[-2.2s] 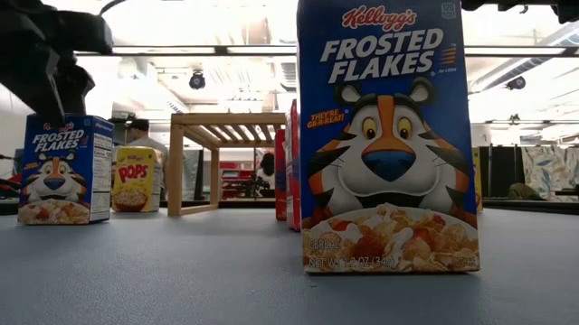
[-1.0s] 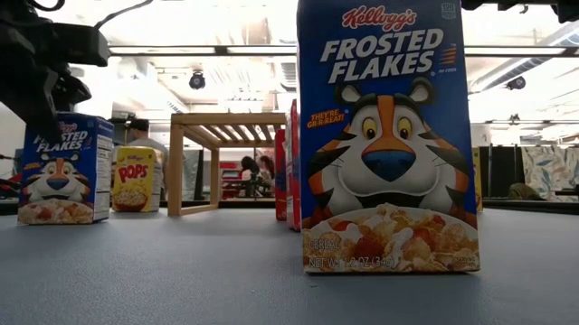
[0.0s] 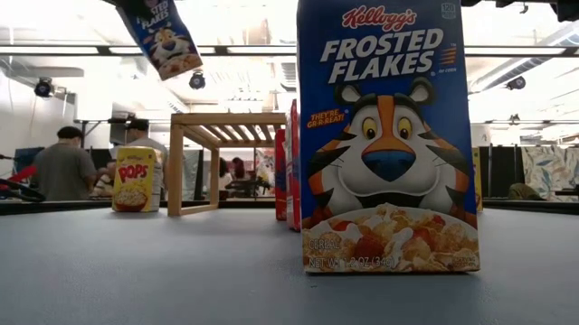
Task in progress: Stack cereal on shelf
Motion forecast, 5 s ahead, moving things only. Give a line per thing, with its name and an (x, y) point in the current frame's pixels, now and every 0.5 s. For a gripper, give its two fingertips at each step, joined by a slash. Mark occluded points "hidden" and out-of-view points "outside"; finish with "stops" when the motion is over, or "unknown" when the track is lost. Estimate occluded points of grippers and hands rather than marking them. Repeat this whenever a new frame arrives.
blue Frosted Flakes box: (160, 33) (198, 37) (221, 53) (227, 87) (233, 94) (237, 96) (239, 102) stops
robot's left gripper: (150, 19)/(150, 18) (181, 30)/(184, 30) (206, 54)/(209, 53) (214, 82)/(217, 83) (222, 74)/(223, 73) (234, 88)/(235, 84) (233, 91)/(235, 86) (228, 56)/(229, 50) (219, 45)/(221, 39) (211, 71)/(216, 67) (215, 99)/(226, 94)

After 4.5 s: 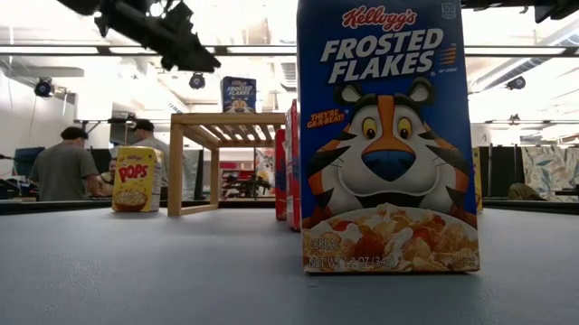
robot's left gripper: (211, 71)/(216, 67) (215, 99)/(226, 94) (233, 112)/(241, 107) (234, 110)/(237, 108) (235, 106)/(237, 105) (236, 101)/(236, 98) (246, 116)/(244, 112) (242, 114)/(241, 111) (241, 120)/(239, 116) (239, 126)/(238, 121) (236, 119)/(234, 113)

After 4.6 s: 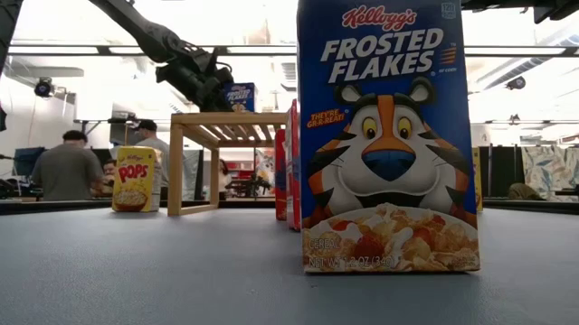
robot's left gripper: (239, 126)/(237, 120) (234, 116)/(233, 110) (228, 117)/(227, 111) (224, 119)/(224, 115) (210, 113)/(210, 109) (184, 96)/(186, 91) (174, 86)/(176, 77) (169, 81)/(171, 71) (176, 57)/(176, 45) (185, 34)/(184, 20) (193, 26)/(190, 10)

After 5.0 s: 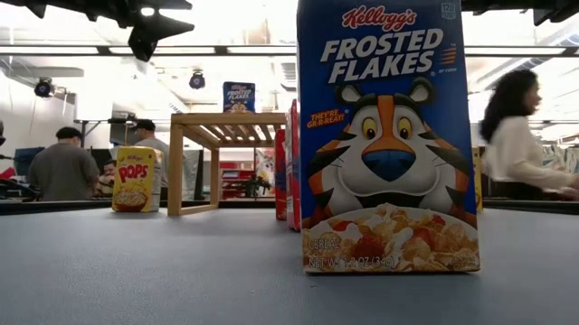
robot's left gripper: (193, 26)/(190, 10) outside (205, 2)/outside (206, 3)/outside (207, 31)/(204, 15) (183, 19)/(178, 2) (171, 12)/outside (173, 28)/outside outside outside outside
robot's right gripper: outside/(365, 2) outside/(363, 5) outside/(377, 0) (414, 25)/(411, 32) (409, 28)/(406, 35) (403, 20)/(398, 27) (403, 23)/(395, 30) (400, 19)/(392, 27) (398, 8)/(389, 18) stops

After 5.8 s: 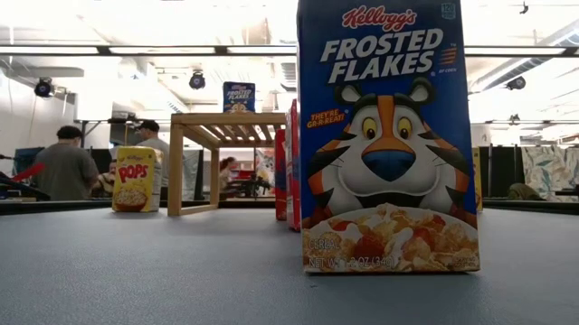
robot's right gripper: outside/(386, 8) outside/(385, 5) outside/(384, 2) outside outside/(383, 0) outside outside outside outside outside outside

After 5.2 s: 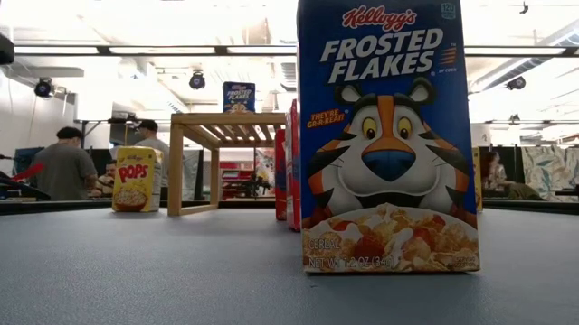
yellow Corn Pops box: hidden hidden hidden hidden hidden hidden (81, 8) (143, 2) hidden (275, 4) (277, 7)
robot's left gripper: outside outside outside outside outside (1, 35)/outside outside outside outside outside (283, 2)/outside

